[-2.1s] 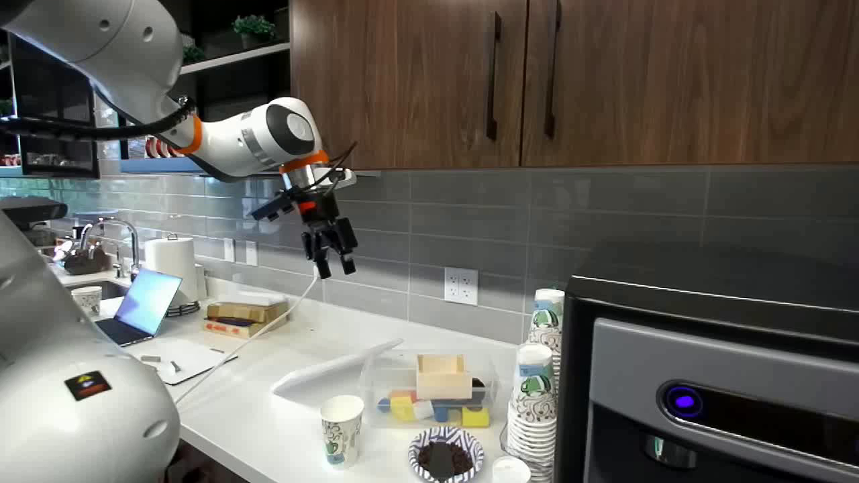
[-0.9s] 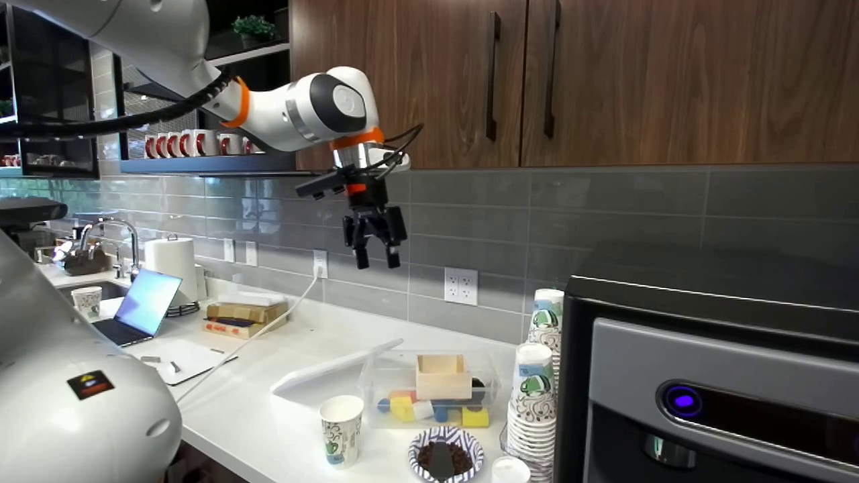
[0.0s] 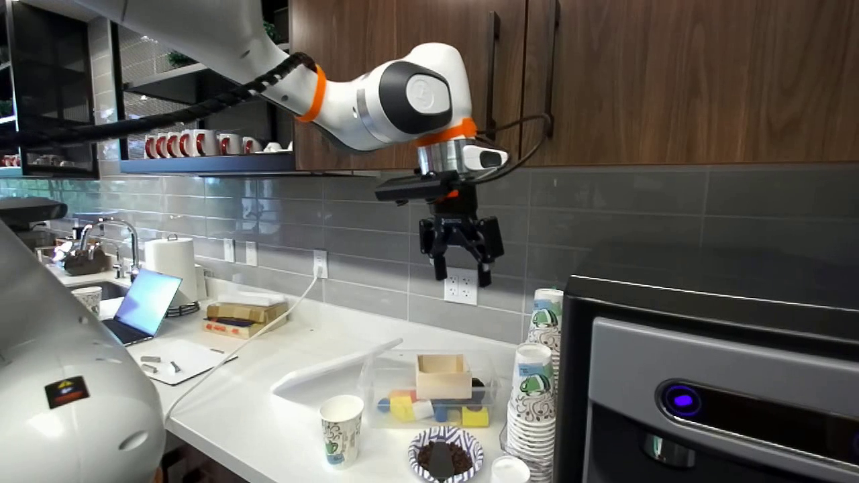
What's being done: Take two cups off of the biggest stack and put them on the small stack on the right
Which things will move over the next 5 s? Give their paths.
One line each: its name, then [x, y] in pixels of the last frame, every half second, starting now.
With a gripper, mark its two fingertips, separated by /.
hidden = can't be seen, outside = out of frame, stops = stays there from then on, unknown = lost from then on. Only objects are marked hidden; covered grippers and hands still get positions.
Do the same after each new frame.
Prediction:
gripper: [486, 286]/[444, 281] [514, 292]/[471, 286] [530, 291]/[487, 286] [541, 279]/[499, 278] [545, 280]/[502, 283] [549, 281]/[507, 286] [548, 292]/[506, 297] [549, 293]/[508, 298] [544, 296]/[517, 299] [540, 295]/[536, 295] [539, 294]/[537, 295]

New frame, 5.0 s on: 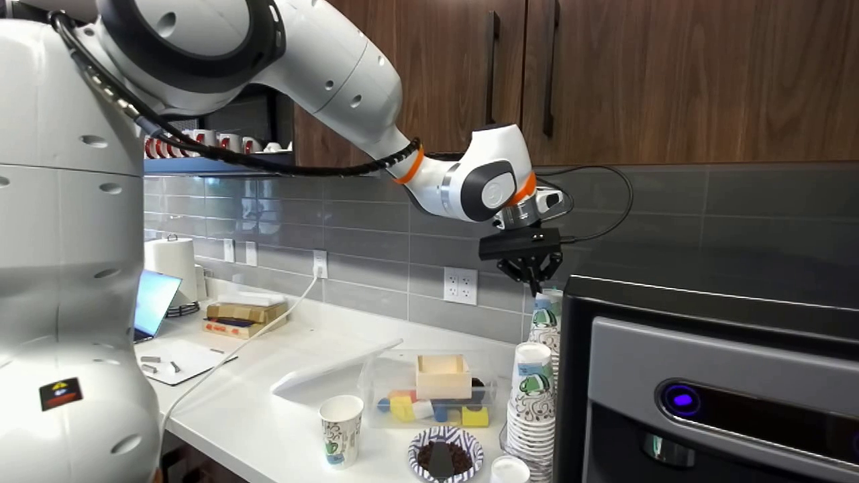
nested pair of patterned paper cups: [546, 323] [545, 315] [542, 303] [537, 282] [522, 270] [493, 279] [479, 305] [497, 346] [512, 388] [520, 425] [524, 436]
gripper: [539, 294]/[537, 295] [537, 284]/[534, 284] [532, 273]/[530, 273] [529, 252]/[526, 252] [511, 235]/[509, 235] [482, 242]/[480, 241] [474, 262]/[472, 261] [493, 300]/[492, 299] [513, 341]/[511, 340] [525, 376]/[523, 375] [527, 389]/[525, 388]

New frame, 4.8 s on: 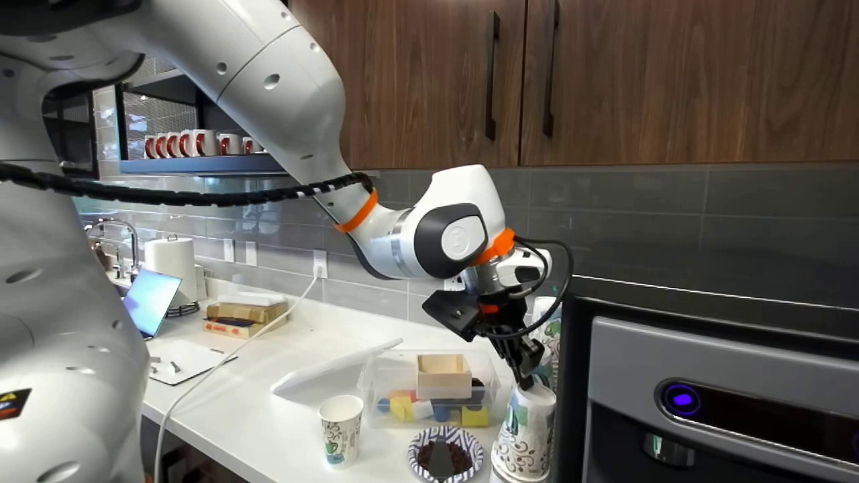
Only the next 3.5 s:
nested pair of patterned paper cups: [525, 436] [524, 435] [521, 434] [519, 437] [511, 435] [510, 448] [511, 466] [511, 478]
gripper: [527, 386]/[525, 385] [524, 386]/[522, 385] [518, 384]/[516, 382] [515, 389]/[513, 388] [500, 389]/[498, 387] [496, 396]/[494, 395] [504, 403]/[501, 400] [509, 406]/[490, 386]

